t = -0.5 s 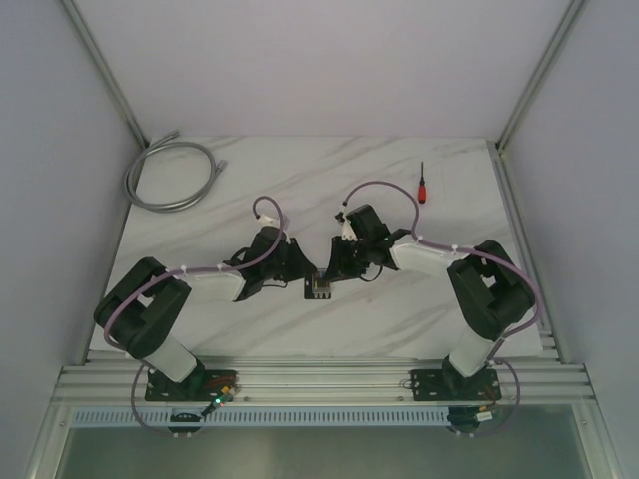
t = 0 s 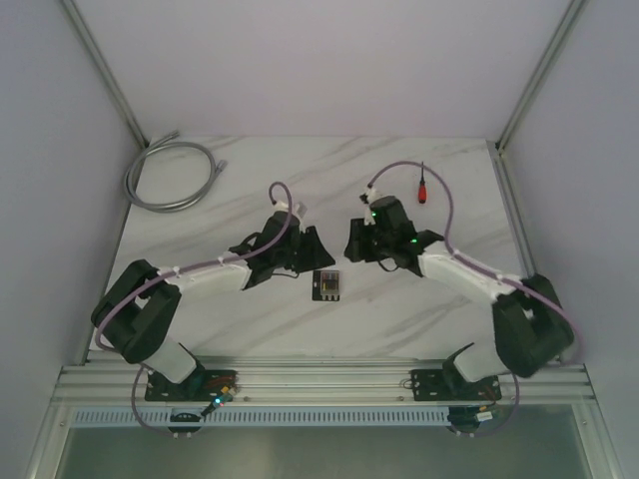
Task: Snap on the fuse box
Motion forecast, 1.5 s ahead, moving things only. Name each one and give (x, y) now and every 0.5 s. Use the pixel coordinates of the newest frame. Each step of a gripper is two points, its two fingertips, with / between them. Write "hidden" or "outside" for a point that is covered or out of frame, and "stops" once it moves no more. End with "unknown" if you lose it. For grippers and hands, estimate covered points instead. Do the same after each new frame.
robot's left gripper: (322, 264)/(334, 262) (233, 239)/(263, 228) (166, 252)/(196, 237) (182, 240)/(214, 234)
robot's right gripper: (346, 253)/(360, 251) (412, 233)/(446, 235) (444, 241)/(477, 250) (437, 227)/(470, 232)

